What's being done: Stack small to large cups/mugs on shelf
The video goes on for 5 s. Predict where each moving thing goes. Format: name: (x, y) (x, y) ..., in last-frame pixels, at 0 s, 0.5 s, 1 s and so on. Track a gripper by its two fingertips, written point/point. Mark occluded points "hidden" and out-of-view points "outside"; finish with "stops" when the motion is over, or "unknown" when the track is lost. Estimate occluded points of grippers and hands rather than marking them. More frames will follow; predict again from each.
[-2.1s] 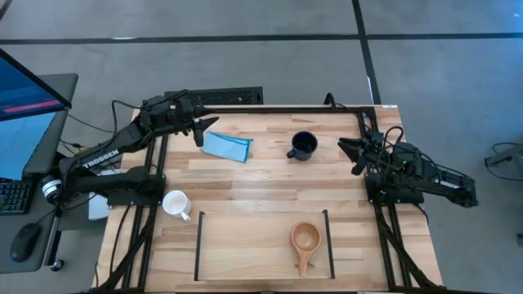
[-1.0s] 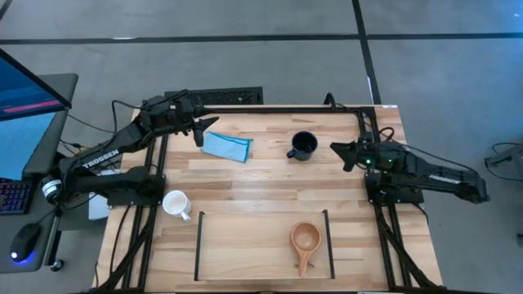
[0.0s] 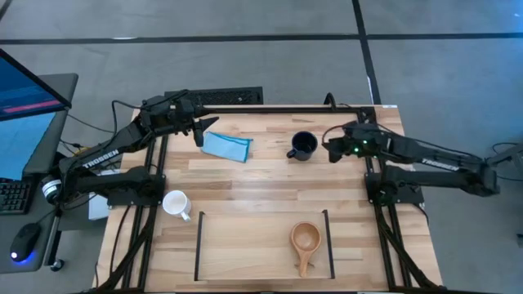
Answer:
dark blue mug: (303, 146) (303, 146) (303, 146) (304, 147) (303, 149) (298, 154) (284, 154) (281, 163) (277, 183) (272, 203) (267, 221)
robot's right gripper: (321, 143)/(328, 140) (316, 141)/(323, 140) (314, 141)/(319, 140) (311, 143)/(316, 141) (311, 144)/(313, 144) (305, 146)/(306, 145) (290, 144)/(291, 143) (287, 151)/(288, 150) (276, 167)/(277, 166) (269, 183)/(269, 181) (275, 208)/(275, 207)

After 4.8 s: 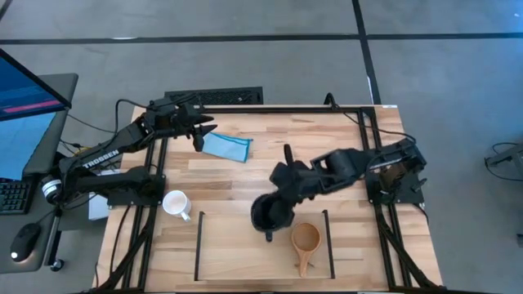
dark blue mug: (270, 215) (264, 229) (261, 241) (264, 245) (269, 245) (269, 247) (266, 249) stops
robot's right gripper: (273, 198)/(274, 197) (271, 218)/(272, 216) (265, 223)/(265, 222) (269, 230)/(270, 229) (275, 228)/(276, 226) (274, 231)/(275, 229) (269, 235)/(270, 233) stops

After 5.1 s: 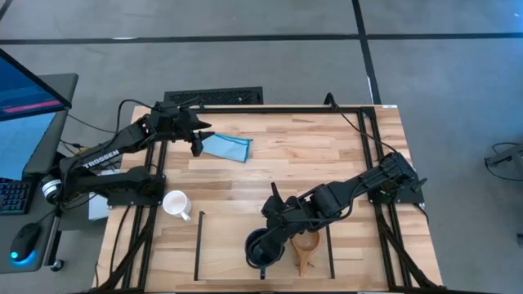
robot's left gripper: (211, 125)/(214, 132) (211, 125)/(214, 132) (211, 125)/(214, 132) (211, 125)/(214, 132) (211, 125)/(214, 132) (211, 125)/(214, 132) (212, 126)/(214, 132) (216, 124)/(218, 131) (216, 121)/(219, 127) (216, 115)/(218, 122) (212, 107)/(216, 113)
robot's right gripper: (268, 235)/(269, 233) (268, 235)/(269, 233) (268, 236)/(270, 234) (267, 235)/(269, 232) (266, 237)/(271, 230) (265, 235)/(271, 225) (274, 198)/(280, 187) (280, 146)/(287, 135) (286, 114)/(292, 103) (303, 110)/(309, 101) (318, 117)/(323, 110)

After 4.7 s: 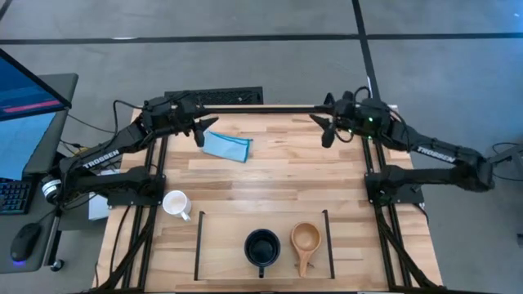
robot's left gripper: (215, 110)/(218, 117) (212, 106)/(216, 112) (210, 104)/(214, 109) (210, 104)/(214, 109) (210, 104)/(213, 109) (192, 117)/(196, 122) (178, 141)/(180, 144) (167, 165)/(168, 166) (165, 165)/(168, 168) (157, 173)/(162, 177) (158, 169)/(165, 173)
robot's right gripper: (309, 114)/(314, 106) (321, 120)/(325, 114) (329, 127)/(333, 121) (335, 131)/(338, 125) (338, 133)/(342, 127) (341, 129)/(345, 124) stops

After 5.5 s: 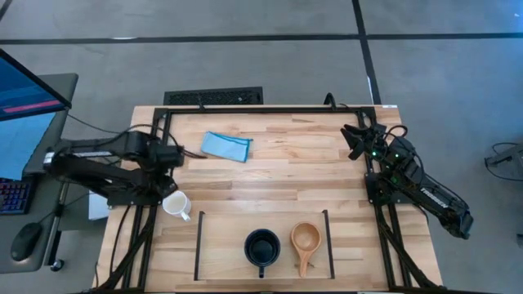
white mug: (177, 204) (177, 204) (177, 204) (177, 204) (178, 206) (179, 202) (189, 185) (197, 177) (203, 186) (210, 204) (212, 225)
robot's left gripper: (163, 181)/(168, 188) (164, 185)/(170, 193) (165, 193)/(171, 200) (168, 195)/(174, 202) (171, 196)/(174, 200) (172, 195)/(172, 195) (182, 175)/(182, 175) (186, 162)/(186, 162) (192, 172)/(192, 172) (205, 187)/(205, 187) (207, 209)/(207, 209)

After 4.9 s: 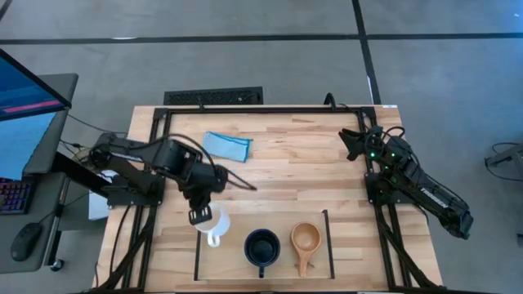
white mug: (212, 223) (216, 235) (218, 243) (219, 242) (219, 243) (220, 243) (222, 243) (224, 244) (223, 245) stops
robot's left gripper: (206, 204)/(206, 204) (211, 217)/(211, 217) (214, 226)/(214, 226) (215, 224)/(215, 224) (215, 226)/(215, 226) (216, 225)/(217, 228) (221, 226)/(221, 228) (221, 227)/(222, 229) (220, 228)/(221, 232) stops

